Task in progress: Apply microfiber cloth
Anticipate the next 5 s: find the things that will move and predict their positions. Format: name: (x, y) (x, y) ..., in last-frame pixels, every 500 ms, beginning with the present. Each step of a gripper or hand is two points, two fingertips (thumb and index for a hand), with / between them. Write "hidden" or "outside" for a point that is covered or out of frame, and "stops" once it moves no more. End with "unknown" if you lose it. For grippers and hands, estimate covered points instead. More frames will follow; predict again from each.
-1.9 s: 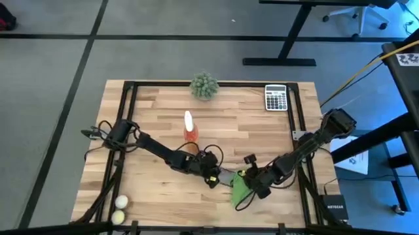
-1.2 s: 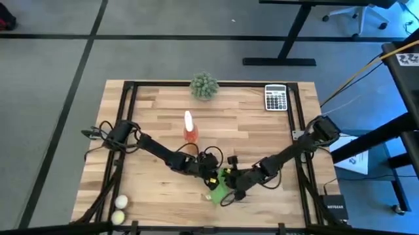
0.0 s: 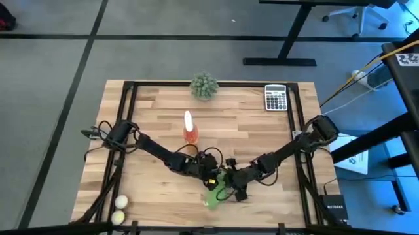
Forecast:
black smartphone: (229, 178) (229, 178) (229, 178) (230, 177) (231, 177) (232, 176) (238, 175) (244, 174) stops
green microfiber cloth: (216, 190) (217, 190) (220, 195) (223, 189) (227, 183) (230, 177) (234, 175) (238, 172) (255, 170) (270, 167) (274, 165)
right gripper: (219, 178)/(220, 181) (220, 176)/(221, 179) (223, 183)/(225, 185) (227, 178)/(228, 181) (230, 174)/(231, 176) (234, 169)/(234, 172) (237, 167)/(238, 170) (240, 166)/(241, 168) (255, 166)/(256, 169) (268, 166)/(268, 169) (272, 164)/(271, 167)
hand on the left: outside outside outside outside outside outside outside outside outside (341, 16)/(332, 19) (309, 11)/(302, 16)
hand on the right: outside outside outside outside outside outside outside outside outside (325, 33)/(325, 40) (268, 50)/(269, 56)

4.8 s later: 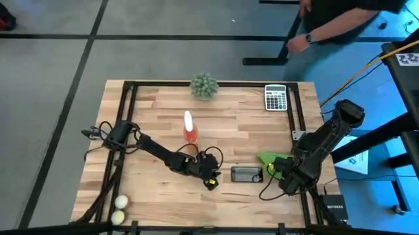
black smartphone: (247, 174) (247, 174) (247, 174) (246, 174) (240, 175) (238, 175) (237, 175) (236, 169) (236, 142) (231, 141) (231, 141)
green microfiber cloth: (274, 165) (275, 166) (276, 166) (276, 166) (272, 166) (270, 166) (267, 166) stops
left gripper: (217, 181)/(221, 173) (218, 181)/(221, 174) (218, 181)/(222, 175) (221, 177)/(223, 172) (226, 176)/(225, 169) (225, 177)/(224, 171) (224, 179)/(222, 173) (223, 178)/(221, 172) (223, 165)/(220, 160) (230, 150)/(226, 147) (230, 147)/(226, 144)
right gripper: (270, 165)/(270, 168) (270, 164)/(267, 169) (254, 172)/(250, 179) (254, 173)/(251, 180) (250, 174)/(247, 181) (247, 174)/(245, 180) (244, 175)/(243, 179) (242, 170)/(241, 173) (241, 145)/(238, 148) stops
hand on the left: (309, 11)/(302, 16) outside outside (124, 8)/(122, 12) outside outside outside outside outside outside outside
hand on the right: (288, 43)/(289, 49) (227, 46)/(229, 52) (144, 3)/(143, 9) outside outside outside outside outside outside outside outside

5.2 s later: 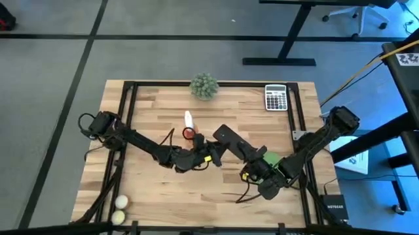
black smartphone: (231, 141) (233, 140) (218, 154) (203, 168) (178, 173) (156, 148) (158, 120) (167, 111) (176, 105) (180, 107) (182, 109)
left gripper: (229, 145)/(226, 142) (231, 139)/(228, 136) (220, 153)/(217, 150) (208, 167)/(205, 164) (184, 172)/(181, 169) (161, 146)/(158, 144) (161, 121)/(158, 118) (169, 111)/(166, 108) (176, 103)/(174, 100) (180, 105)/(178, 102) (183, 107)/(182, 104)
right gripper: (240, 143)/(237, 147) (241, 142)/(236, 148) (241, 161)/(239, 170) (240, 181)/(242, 193) (221, 156)/(222, 168) (206, 129)/(208, 140) (194, 123)/(198, 139) (193, 117)/(195, 134) (190, 114)/(191, 131) (187, 116)/(188, 133) (187, 118)/(186, 134)

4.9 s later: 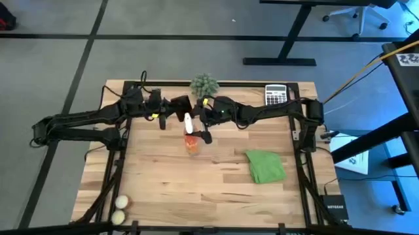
black smartphone: (182, 108) (184, 110) (180, 107) (170, 117) (165, 148) (179, 172) (201, 176) (216, 168) (220, 164) stops
green microfiber cloth: (265, 166) (265, 166) (265, 166) (265, 166) (265, 166) (265, 166) (256, 168) (233, 174) (222, 178) (228, 180) (225, 174)
left gripper: (183, 106)/(181, 103) (185, 108)/(183, 105) (181, 106)/(179, 103) (170, 116)/(169, 113) (166, 148)/(165, 145) (181, 172)/(180, 168) (203, 176)/(202, 173) (217, 170)/(216, 166) (220, 164)/(218, 161) (223, 159)/(221, 156) (223, 162)/(221, 159)
right gripper: (187, 117)/(186, 134) (187, 119)/(186, 133) (189, 116)/(189, 132) (209, 115)/(211, 133) (241, 131)/(242, 147) (253, 155)/(253, 164) (251, 164)/(251, 168) (238, 171)/(238, 174) (226, 173)/(227, 175) (232, 174)/(233, 176) (228, 168)/(229, 171)

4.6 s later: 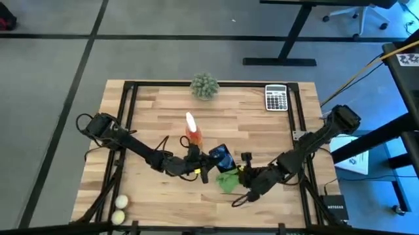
black smartphone: (223, 159) (222, 164) (221, 167) (221, 164) (222, 169) (221, 169) (220, 166) stops
green microfiber cloth: (229, 180) (224, 173) (220, 170) (223, 173) (222, 155) (228, 148) (228, 156) (223, 170) (221, 166) (225, 171) (230, 179)
left gripper: (224, 158)/(222, 155) (222, 163)/(221, 160) (221, 167)/(220, 164) (221, 164)/(220, 161) (221, 168)/(220, 165) (221, 168)/(219, 166) (220, 165)/(219, 163) stops
right gripper: (234, 174)/(234, 176) (227, 167)/(227, 170) (223, 165)/(224, 168) (228, 169)/(228, 171) (227, 152)/(226, 155) (234, 148)/(234, 150) (233, 158)/(233, 160) (226, 169)/(225, 172) (223, 165)/(223, 167) (226, 169)/(226, 171) (230, 175)/(230, 178)

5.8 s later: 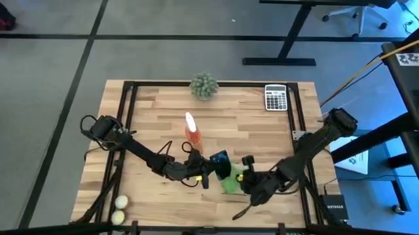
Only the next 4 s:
green microfiber cloth: (233, 178) (223, 165) (224, 177) (226, 172) (225, 177) (223, 163) (234, 165) (248, 172) (263, 178)
right gripper: (234, 174)/(234, 177) (227, 161)/(226, 163) (227, 171)/(227, 174) (230, 168)/(230, 170) (229, 171)/(229, 173) (228, 158)/(227, 161) (231, 157)/(230, 163) (235, 159)/(234, 168) (239, 160)/(239, 174)

